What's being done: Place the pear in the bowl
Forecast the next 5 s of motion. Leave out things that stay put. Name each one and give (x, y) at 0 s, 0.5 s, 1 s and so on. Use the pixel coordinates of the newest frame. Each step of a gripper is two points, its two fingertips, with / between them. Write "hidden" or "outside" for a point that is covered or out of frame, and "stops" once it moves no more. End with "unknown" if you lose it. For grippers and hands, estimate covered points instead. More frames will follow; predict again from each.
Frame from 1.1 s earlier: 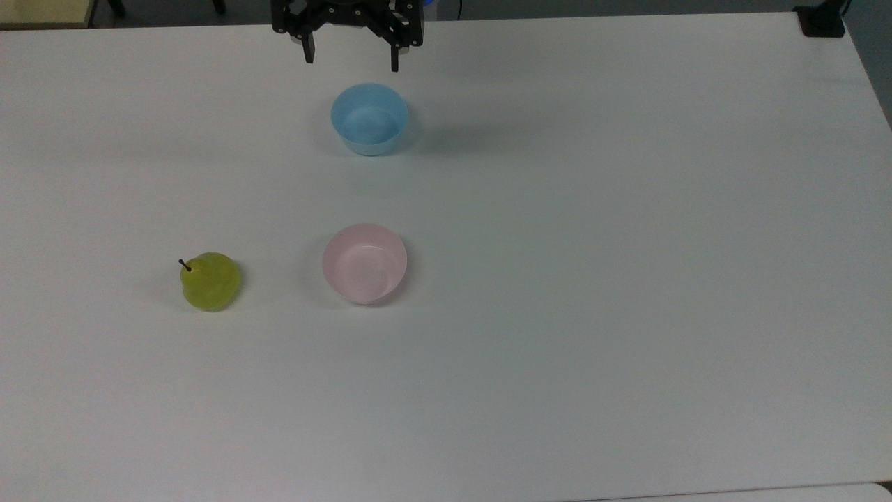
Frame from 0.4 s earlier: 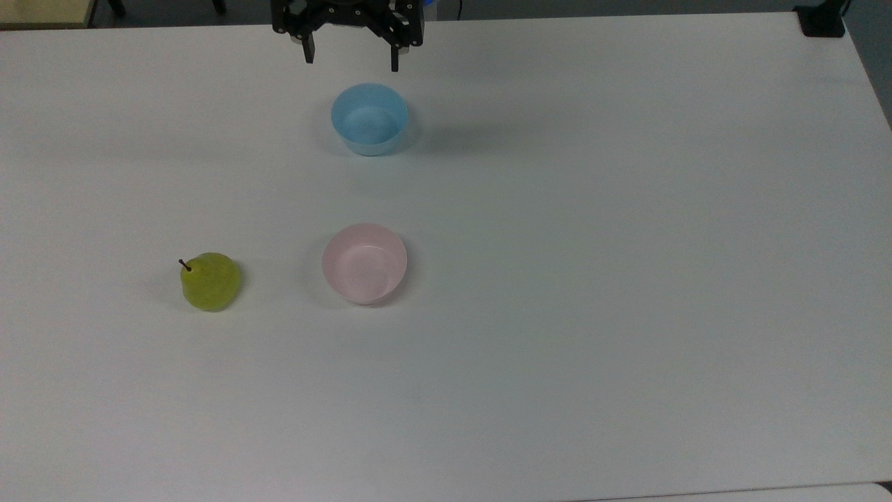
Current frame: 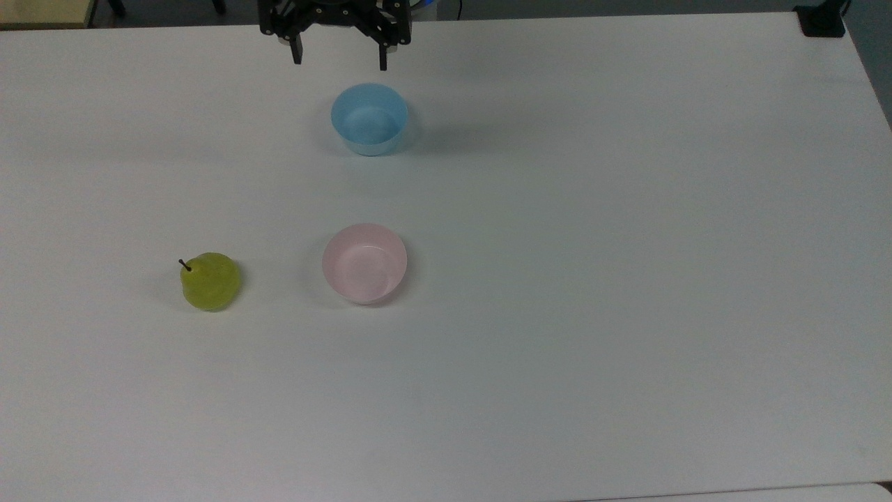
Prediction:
green pear: (210, 282) (210, 282) (210, 282) (210, 282) (210, 282) (207, 284) (196, 283) (203, 248) (287, 225) (345, 234) (368, 248)
gripper: (302, 58)/(380, 64) (220, 111)/(298, 111) (169, 203)/(240, 207) (167, 249)/(235, 254) (169, 275)/(235, 280) (180, 288)/(233, 291) (177, 290)/(228, 293) (159, 260)/(214, 264) (253, 224)/(311, 226) (337, 228)/(391, 230) (343, 252)/(394, 253)

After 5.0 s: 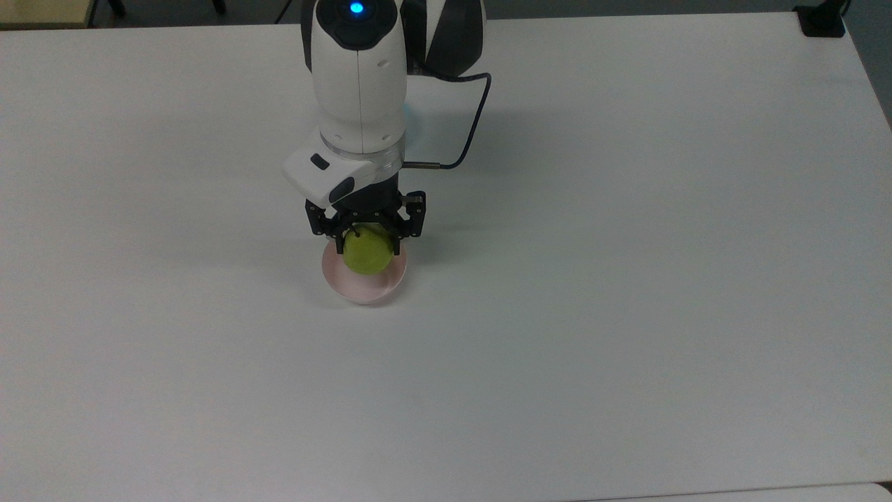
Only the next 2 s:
gripper: (343, 250)/(394, 251) (346, 270)/(395, 271) (338, 270)/(397, 271) (326, 246)/(393, 248) (307, 136)/(383, 142)

